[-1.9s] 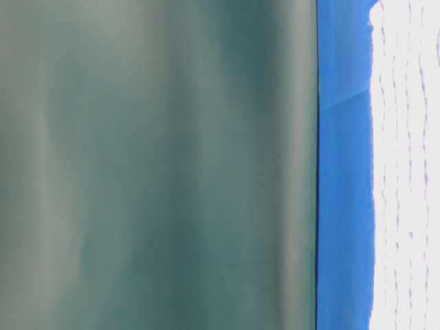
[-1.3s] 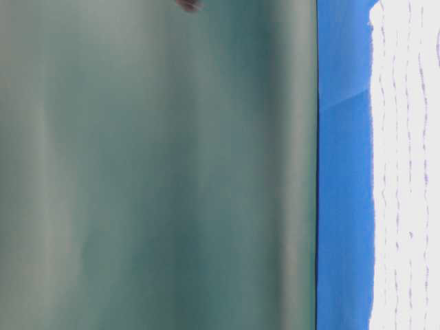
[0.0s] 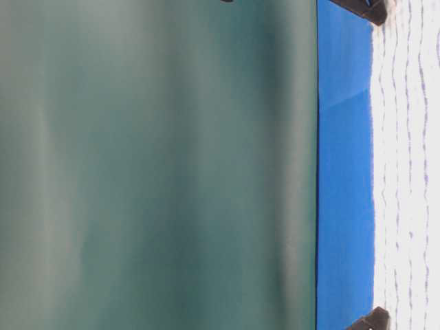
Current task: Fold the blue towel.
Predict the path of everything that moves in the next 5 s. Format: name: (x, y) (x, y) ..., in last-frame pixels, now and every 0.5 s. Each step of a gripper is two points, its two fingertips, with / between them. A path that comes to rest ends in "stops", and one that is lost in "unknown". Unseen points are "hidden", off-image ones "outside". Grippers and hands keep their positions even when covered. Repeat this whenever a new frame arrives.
white towel with blue stripes: (407, 165) (404, 163) (402, 162) (392, 164) (376, 165) (388, 170) (407, 175) (433, 233) (436, 177) (437, 165) (437, 165)
robot's left gripper: (359, 322)/(377, 311) (372, 317)/(374, 316) (347, 311)/(349, 310) (348, 314)/(350, 314) outside outside outside outside outside outside (376, 321)/outside
robot's right gripper: (376, 24)/(361, 10) (372, 20)/(370, 18) (336, 24)/(335, 23) (343, 12)/(342, 11) outside outside outside outside outside outside outside

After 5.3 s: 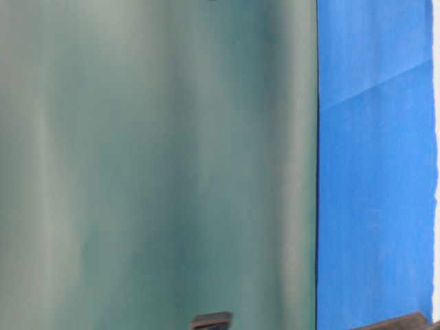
white towel with blue stripes: (437, 165) (437, 165) (424, 165) (398, 161) (385, 148) (380, 103) (385, 48) (391, 70) (395, 125) (392, 130) (393, 140)
robot's left gripper: (416, 318)/outside outside (420, 319)/(424, 320) (351, 311)/(353, 312) (337, 228)/(337, 228) (328, 84)/(327, 80) outside (362, 43)/(360, 37) (385, 131)/(382, 128) (433, 165)/(431, 161) outside/(437, 152)
robot's right gripper: outside outside outside outside (288, 54)/(287, 54) (259, 91)/(259, 90) (249, 99)/(248, 98) (271, 128)/(271, 126) (283, 164)/(282, 163) (295, 172)/(294, 171) (298, 187)/(283, 164)

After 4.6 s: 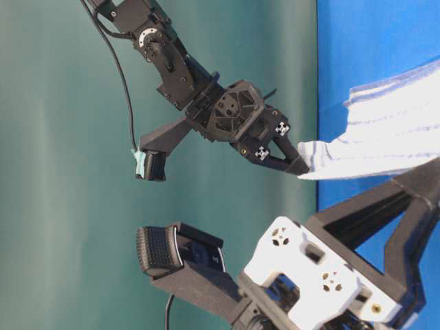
white towel with blue stripes: (390, 131) (393, 143) (395, 148) (395, 148) (395, 148) (395, 148) (395, 148) (394, 148) (388, 150) (383, 151) (373, 151)
robot's left gripper: outside/(439, 167) outside/(435, 147) (394, 292)/(361, 272) (288, 257)/(273, 254) (273, 240)/(266, 231) (263, 221)/(266, 203) (305, 208)/(319, 182) (342, 201)/(353, 186) (340, 186)/(342, 184) (325, 188)/(327, 185) (300, 184)/(302, 181)
robot's right gripper: (295, 175)/(293, 173) (298, 188)/(282, 164) (265, 162)/(253, 141) (256, 101)/(246, 95) (261, 81)/(252, 80) (279, 96)/(268, 85) (326, 120)/(311, 99) (354, 120)/(342, 105) (348, 117)/(345, 114) (335, 121)/(332, 117) (312, 119)/(310, 116)

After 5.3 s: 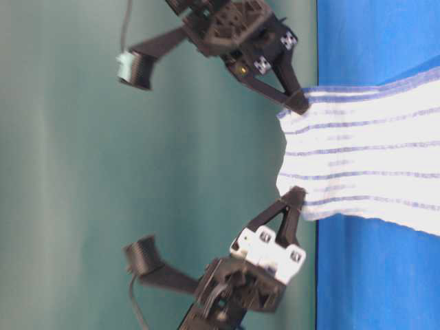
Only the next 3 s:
white towel with blue stripes: (364, 151) (368, 149) (382, 144) (406, 148) (409, 150) (412, 153) (416, 155)
robot's left gripper: (292, 192)/(294, 190) (306, 199)/(308, 199) (349, 213)/(353, 215) (392, 216)/(397, 218) (400, 217)/(417, 221) (312, 231)/(333, 262) (225, 299)/outside
robot's right gripper: (297, 112)/(295, 109) (329, 87)/(327, 87) (367, 73)/(363, 74) (405, 71)/(400, 73) (439, 69)/(402, 78) (354, 44)/(332, 67) outside/(239, 23)

